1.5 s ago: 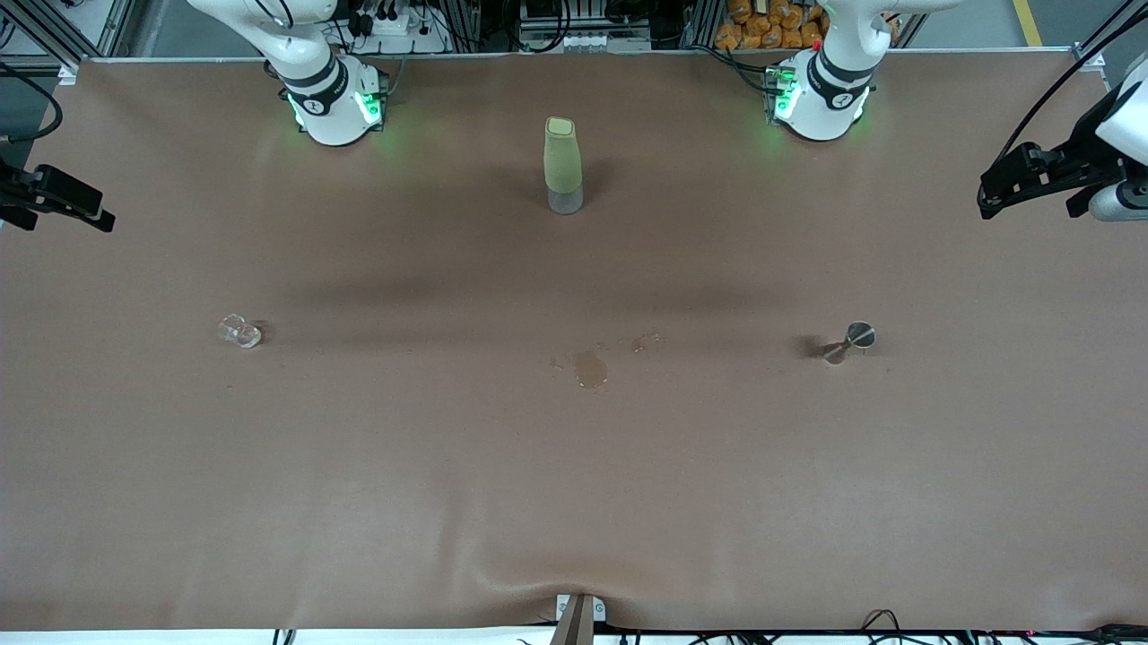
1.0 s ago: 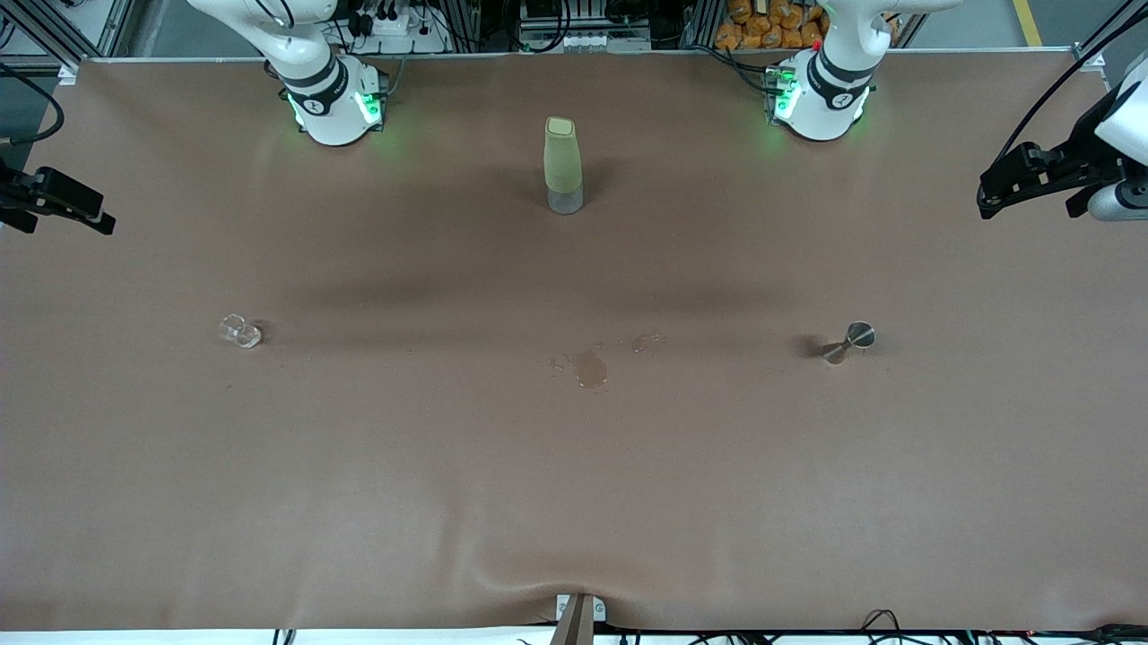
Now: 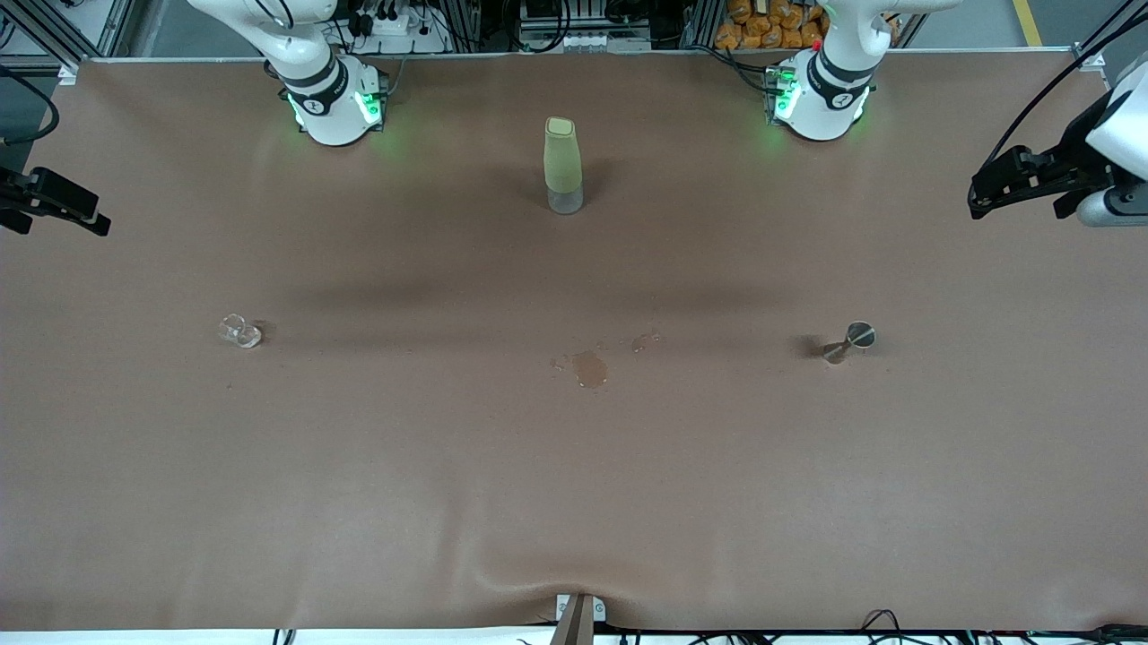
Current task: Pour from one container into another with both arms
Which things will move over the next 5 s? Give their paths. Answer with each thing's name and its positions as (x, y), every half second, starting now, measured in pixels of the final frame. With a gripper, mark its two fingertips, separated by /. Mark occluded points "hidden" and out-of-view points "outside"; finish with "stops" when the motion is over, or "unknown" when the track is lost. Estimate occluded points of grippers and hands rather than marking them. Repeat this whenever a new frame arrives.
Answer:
robot's left gripper: (972, 216)/(1050, 215) (956, 235)/(1029, 233) (928, 286)/(992, 285) (911, 297)/(971, 309) (939, 296)/(986, 319) (942, 298)/(976, 330) (934, 302)/(955, 340) (905, 304)/(914, 347) (886, 312)/(892, 359) (860, 323)/(865, 360) (855, 329)/(861, 359)
robot's right gripper: (42, 237)/(113, 238) (37, 231)/(109, 226) outside/(50, 180) outside/(19, 172) outside/(9, 190) (37, 277)/(54, 219) (109, 320)/(121, 271) (159, 342)/(173, 298) (188, 349)/(204, 306) (207, 355)/(225, 313) (218, 358)/(236, 317)

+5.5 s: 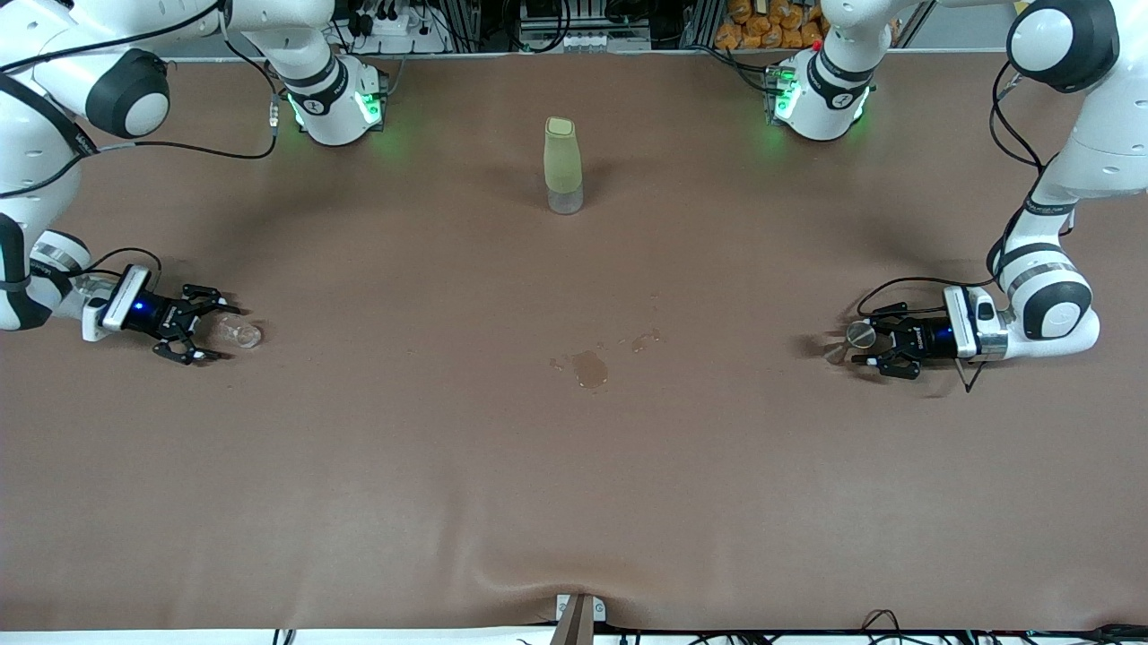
small clear glass beaker: (239, 331) (239, 331) (239, 331) (242, 333) (248, 333) (251, 335) (240, 333) (210, 309) (218, 260) (275, 262) (360, 274)
metal jigger: (850, 342) (850, 342) (850, 342) (850, 342) (848, 341) (829, 344) (778, 353) (680, 359) (598, 353) (565, 356) (552, 355)
robot's left gripper: (848, 331)/(852, 359) (842, 334)/(846, 361) (835, 335)/(839, 359) (832, 337)/(835, 356) (833, 340)/(834, 351) (820, 343)/(821, 353) (761, 350)/(760, 361) (664, 359)/(663, 370) (587, 350)/(585, 362) (552, 352)/(551, 364) (545, 352)/(544, 364)
robot's right gripper: (225, 357)/(242, 316) (240, 360)/(257, 319) (255, 363)/(270, 322) (262, 360)/(274, 328) (275, 348)/(279, 338) (293, 346)/(294, 339) (283, 345)/(284, 337) (256, 317)/(256, 308) (264, 270)/(264, 259) (320, 272)/(321, 261) (409, 285)/(410, 273)

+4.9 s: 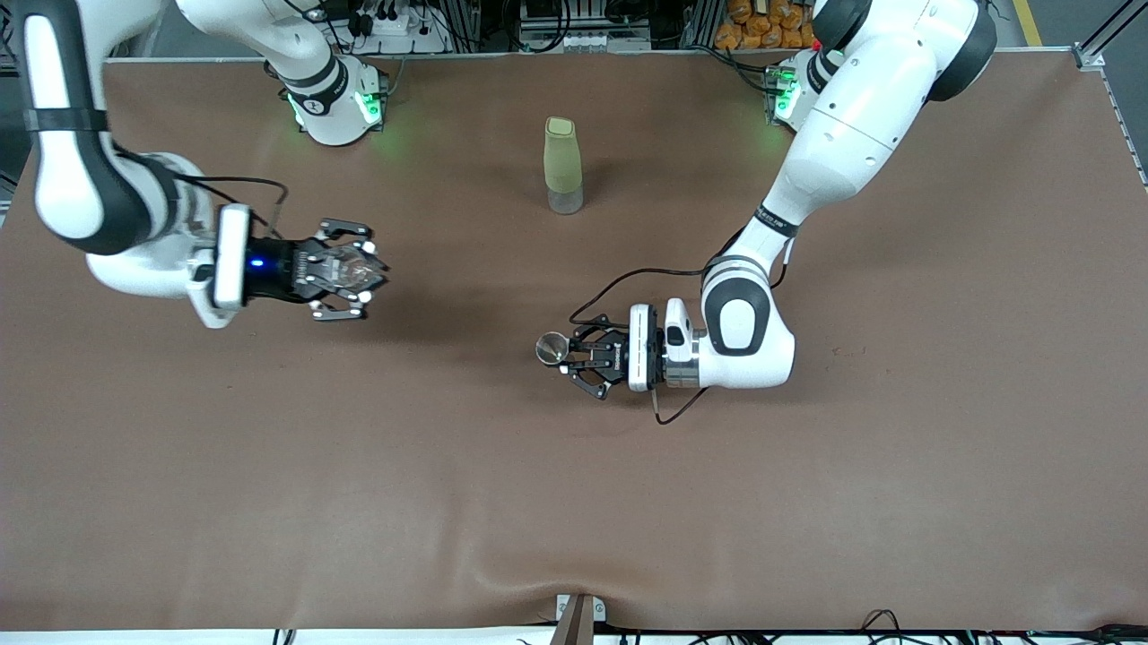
small clear glass beaker: (353, 272) (418, 294) (482, 315) (522, 331) (534, 331) (538, 321) (535, 316) stops
robot's right gripper: (400, 284)/(400, 272) (486, 297)/(487, 286) (533, 329)/(535, 319) (563, 347)/(565, 337) (575, 344)/(577, 334) (580, 334)/(581, 325) (575, 328)/(577, 319) (575, 328)/(577, 318) (575, 328)/(576, 318) (578, 321)/(578, 312) (579, 310)/(579, 302)

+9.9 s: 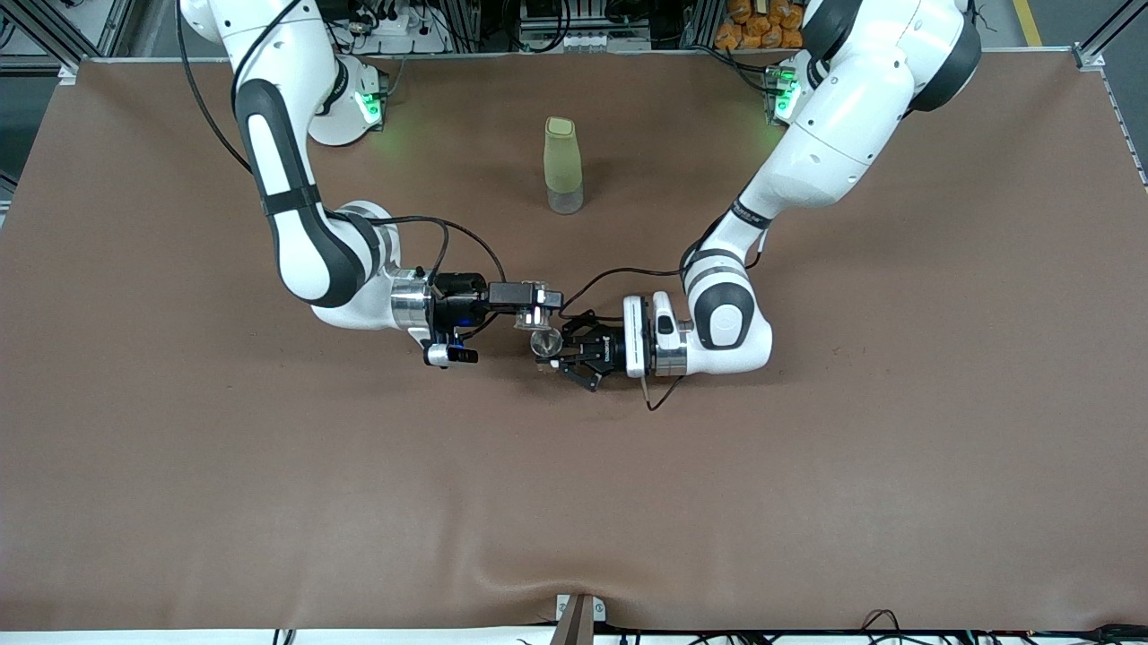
small clear glass beaker: (533, 314) (509, 308) (417, 311) (326, 313) (285, 314) (277, 315) (288, 319) (289, 328) stops
metal jigger: (545, 349) (583, 367) (690, 366) (797, 366) (849, 360) (862, 353) (853, 351) stops
robot's left gripper: (533, 348)/(534, 360) (565, 368)/(565, 381) (652, 382)/(652, 395) (781, 365)/(780, 377) (853, 351)/(853, 363) (845, 349)/(845, 360) (838, 347)/(838, 358) (834, 346)/(834, 357) (839, 335)/(838, 360) (882, 325)/(880, 371) (952, 323)/(952, 374)
robot's right gripper: (577, 304)/(575, 303) (552, 298)/(551, 292) (446, 321)/(445, 312) (357, 319)/(356, 310) (316, 317)/(316, 309) (314, 319)/(314, 312) (322, 326)/(323, 319) (321, 339)/(322, 332) (322, 349)/(323, 342) (318, 361)/(323, 327) (310, 350)/(311, 306)

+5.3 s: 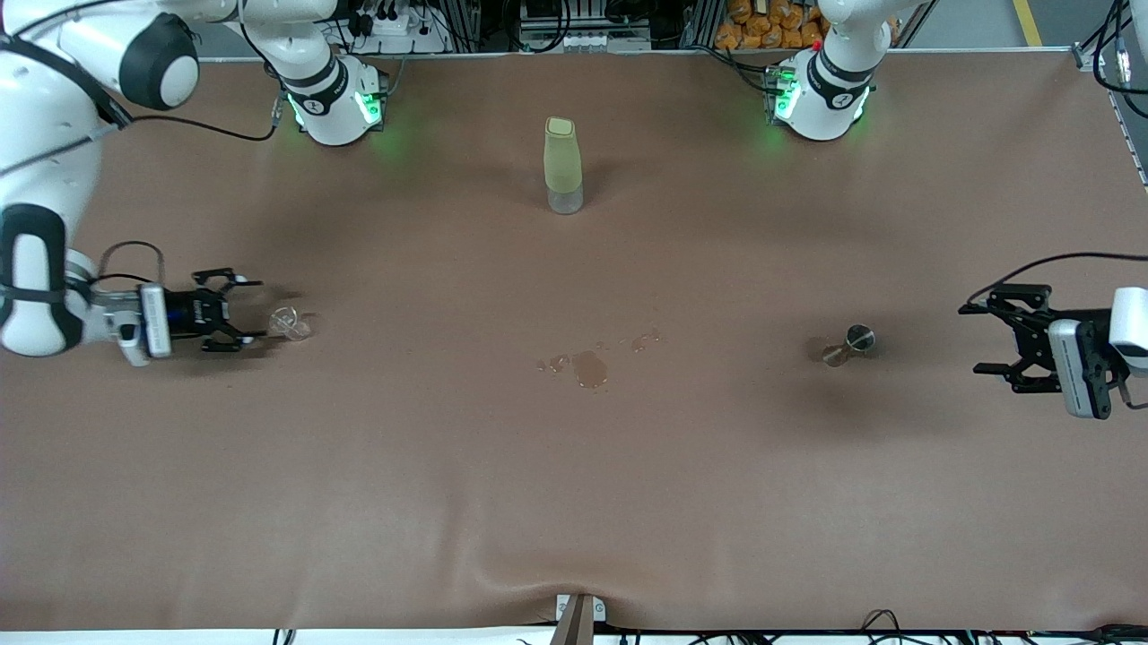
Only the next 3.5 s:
robot's left gripper: (958, 313)/(973, 367) (938, 307)/(971, 349) (908, 303)/(969, 325) (946, 280)/(1025, 288) (978, 234)/(1063, 237) (994, 237)/(1078, 235) (974, 222)/(1053, 223) (982, 214)/(1061, 214)
robot's right gripper: (269, 333)/(264, 287) (182, 302)/(181, 257) (84, 252)/(102, 219) (22, 208)/(73, 192) (65, 191)/(133, 187) (46, 209)/(116, 208) (39, 207)/(107, 207) (31, 232)/(103, 233)

